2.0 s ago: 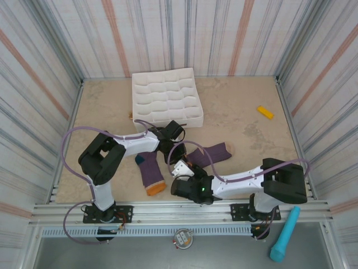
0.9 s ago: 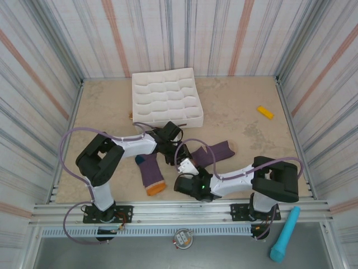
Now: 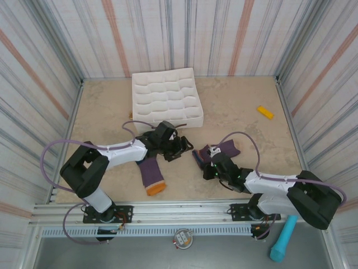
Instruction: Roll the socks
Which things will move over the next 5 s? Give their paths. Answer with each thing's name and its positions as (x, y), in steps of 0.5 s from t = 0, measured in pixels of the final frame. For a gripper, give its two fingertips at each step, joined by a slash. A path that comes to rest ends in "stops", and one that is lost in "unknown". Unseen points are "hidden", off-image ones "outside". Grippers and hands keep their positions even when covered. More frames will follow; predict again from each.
purple sock: (216, 154) (217, 154) (217, 154) (217, 154) (215, 154) (212, 154) (208, 154) stops
robot's left gripper: (181, 155)/(193, 147) (185, 157)/(196, 151) (189, 161)/(199, 156) (193, 158)/(202, 155) (195, 156)/(197, 155) (188, 157)/(189, 156) (185, 160)/(187, 159) (185, 160)/(187, 159) (185, 160)/(186, 159) (182, 162)/(190, 157) (180, 162)/(191, 156)
robot's right gripper: (202, 166)/(202, 166) (205, 164)/(206, 164) (205, 164)/(206, 164) (204, 163)/(204, 163) (202, 162)/(205, 164) (195, 164)/(208, 162) (186, 170)/(198, 161) (185, 169)/(194, 161) (185, 167)/(191, 162) (188, 167)/(189, 166) (191, 166)/(192, 165)

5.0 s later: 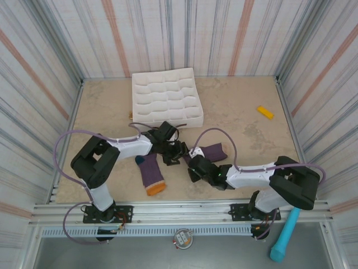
robot's left gripper: (180, 162)/(191, 156) (178, 161)/(189, 155) (182, 161)/(192, 156) (187, 157)/(195, 153) (193, 155)/(195, 155) (190, 156)/(191, 156) (184, 158)/(185, 157) (183, 159)/(184, 159) (182, 159)/(184, 158) (174, 161)/(187, 153) (176, 157)/(188, 149)
robot's right gripper: (191, 166)/(192, 165) (194, 163)/(195, 163) (197, 161)/(198, 161) (198, 161)/(199, 161) (198, 161)/(199, 161) (193, 159)/(201, 160) (185, 169)/(195, 163) (184, 167)/(192, 161) (187, 164)/(188, 164) (193, 163)/(194, 163) (197, 161)/(197, 161)

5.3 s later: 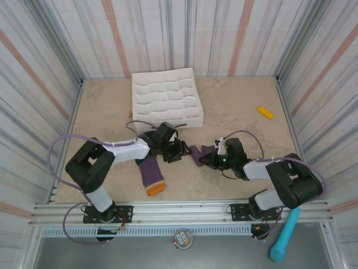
robot's left gripper: (181, 158)/(191, 153) (190, 157)/(198, 153) (194, 155)/(199, 153) (193, 154)/(195, 153) (189, 156)/(191, 155) (188, 156)/(190, 155) (188, 156)/(189, 155) (187, 157)/(190, 155) (183, 158)/(193, 151) (183, 155)/(193, 148) (186, 157)/(196, 152)
robot's right gripper: (200, 160)/(200, 160) (201, 159)/(202, 160) (202, 159)/(203, 159) (199, 156)/(207, 158) (191, 165)/(202, 160) (190, 166)/(201, 159) (191, 163)/(196, 160) (193, 163)/(194, 163) (197, 163)/(199, 163) (204, 162)/(206, 162) (207, 159)/(208, 160)

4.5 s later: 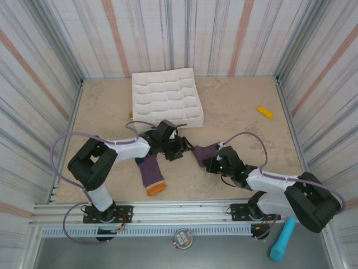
purple sock: (209, 154) (211, 152) (216, 150) (216, 150) (216, 150) (215, 150) (211, 150) (205, 151) stops
robot's left gripper: (183, 155)/(193, 148) (186, 157)/(196, 152) (195, 152)/(204, 148) (197, 153)/(207, 150) (200, 151)/(208, 148) (203, 149)/(206, 148) (196, 152)/(198, 151) (194, 154)/(196, 153) (193, 155)/(195, 154) (193, 155)/(195, 154) (183, 158)/(194, 151)
robot's right gripper: (204, 162)/(206, 162) (207, 159)/(208, 160) (211, 158)/(212, 159) (210, 157)/(211, 158) (210, 157)/(211, 157) (211, 156)/(213, 158) (203, 157)/(215, 158) (194, 162)/(207, 158) (194, 161)/(206, 157) (196, 160)/(199, 159) (198, 158)/(200, 158)

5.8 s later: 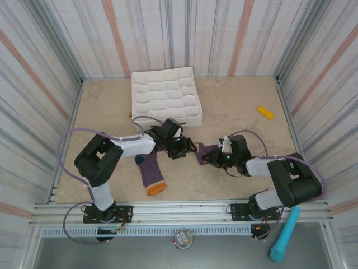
purple sock: (209, 154) (210, 154) (210, 155) (209, 155) (207, 156) (203, 157) (201, 157) (201, 158) (201, 159) (203, 159) (206, 159)
robot's left gripper: (186, 155)/(196, 150) (192, 155)/(202, 152) (197, 153)/(205, 150) (200, 152)/(203, 151) (193, 155)/(196, 154) (189, 158)/(192, 157) (189, 158)/(192, 156) (186, 159)/(193, 156) (182, 159)/(193, 154) (183, 152)/(195, 147) (188, 156)/(198, 152)
robot's right gripper: (203, 158)/(204, 159) (205, 158)/(206, 160) (206, 159)/(207, 160) (207, 157)/(211, 161) (200, 159)/(211, 160) (191, 165)/(205, 161) (190, 166)/(202, 163) (195, 165)/(197, 165) (200, 165)/(201, 165) (203, 165)/(204, 165) (207, 165)/(208, 166)

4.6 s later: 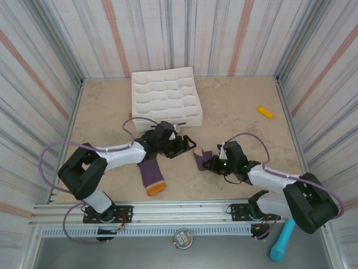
robot's left gripper: (184, 151)/(195, 145) (191, 157)/(200, 153) (199, 157)/(206, 154) (204, 157)/(209, 156) (205, 156)/(207, 156) (198, 158)/(200, 158) (197, 159)/(199, 158) (197, 159)/(199, 158) (191, 161)/(201, 157) (190, 159)/(200, 155) (195, 157)/(204, 154)
robot's right gripper: (204, 165)/(205, 165) (208, 164)/(208, 166) (209, 164)/(210, 165) (210, 164)/(211, 165) (210, 161)/(216, 166) (201, 165)/(213, 165) (196, 166)/(208, 163) (197, 165)/(205, 164) (202, 165)/(205, 165) (207, 164)/(209, 165) (210, 164)/(211, 165)

